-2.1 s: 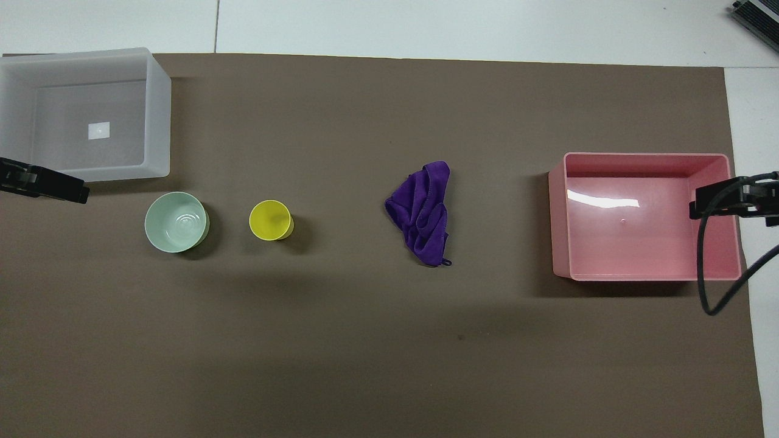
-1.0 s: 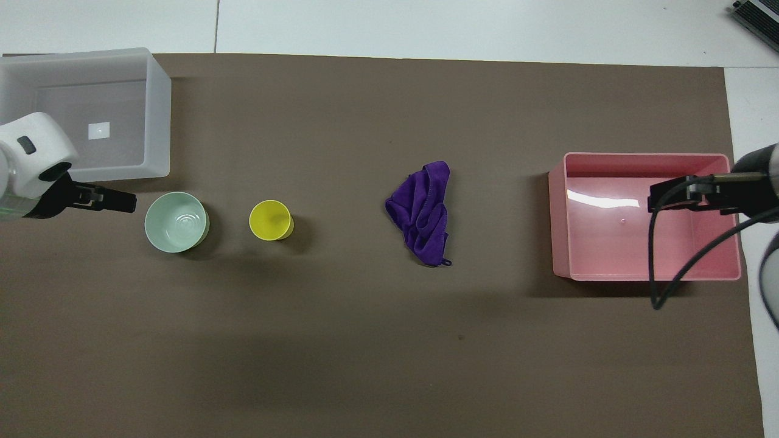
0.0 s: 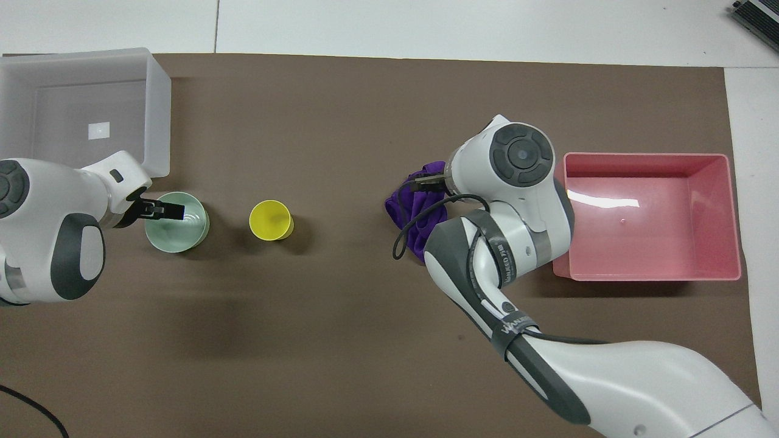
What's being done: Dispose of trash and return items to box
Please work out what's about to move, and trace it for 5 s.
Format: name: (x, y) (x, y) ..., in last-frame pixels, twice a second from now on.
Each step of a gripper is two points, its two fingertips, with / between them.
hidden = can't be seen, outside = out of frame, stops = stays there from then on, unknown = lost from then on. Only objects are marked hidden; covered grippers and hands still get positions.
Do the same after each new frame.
pale green bowl: (177, 223) (177, 223) (181, 209) (142, 177) (117, 141) (100, 107) (95, 97) (103, 105) stops
purple cloth: (421, 213) (421, 213) (421, 214) (451, 207) (529, 195) (625, 182) (679, 194) (644, 220) (625, 226) (618, 226) (617, 226)
robot's left gripper: (177, 210)/(132, 206) (173, 212)/(142, 210) (153, 204)/(151, 204) (106, 174)/(104, 174) (65, 136)/(63, 136) (61, 104)/(59, 104) (61, 97)/(60, 98) (76, 107)/(71, 107) (93, 93)/(48, 93) (142, 132)/(91, 129) (240, 183)/(193, 178)
robot's right gripper: (467, 182)/(423, 185) (444, 193)/(405, 196) (426, 201)/(415, 201) (452, 190)/(449, 190) (540, 168)/(537, 167) (648, 157)/(644, 156) (710, 171)/(706, 171) (659, 203)/(657, 202) (630, 212)/(626, 212) (644, 209)/(610, 205) (633, 204)/(583, 196)

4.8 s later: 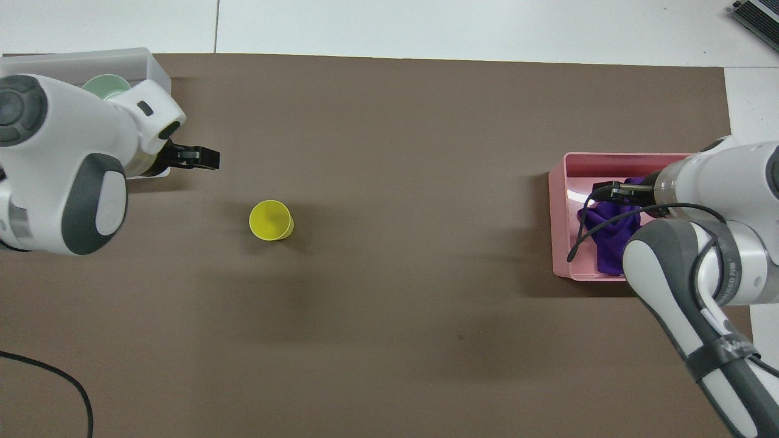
yellow cup: (271, 220) (271, 220) (267, 214) (244, 193) (171, 138) (92, 99) (86, 84) (99, 95) stops
robot's left gripper: (209, 161)/(159, 158) (262, 206)/(219, 201) (253, 209)/(241, 208) (229, 191)/(228, 191) (144, 132)/(142, 133) (55, 99)/(53, 100) (57, 87)/(55, 87) (70, 93)/(66, 96) (74, 79)/(33, 93) (94, 98)/(39, 97) (132, 136)/(71, 127)
robot's right gripper: (646, 203)/(598, 196) (675, 207)/(615, 197) (747, 217)/(675, 203) outside/(726, 212) (778, 224)/(708, 215) (768, 226)/(698, 218) stops

